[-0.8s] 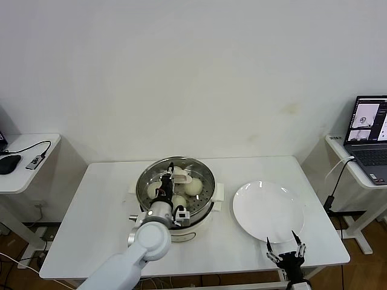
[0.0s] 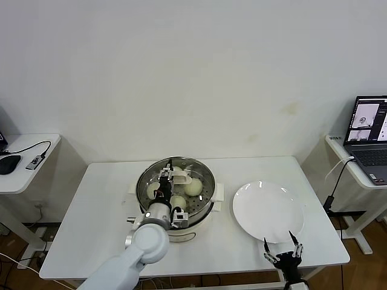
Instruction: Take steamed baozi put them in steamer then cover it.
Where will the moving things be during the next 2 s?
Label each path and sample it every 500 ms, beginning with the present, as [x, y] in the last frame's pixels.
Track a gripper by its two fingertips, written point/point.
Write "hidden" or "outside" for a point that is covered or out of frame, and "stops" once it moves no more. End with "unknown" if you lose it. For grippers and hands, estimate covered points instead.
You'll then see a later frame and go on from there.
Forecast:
robot's left gripper: [171, 160]/[172, 168] [163, 160]/[171, 178] [130, 174]/[152, 191] [107, 223]/[135, 227] [99, 247]/[127, 246]
robot's right gripper: [289, 231]/[265, 238] [288, 231]/[264, 237] [284, 228]/[260, 235] [277, 233]/[254, 241] [269, 240]/[246, 248]

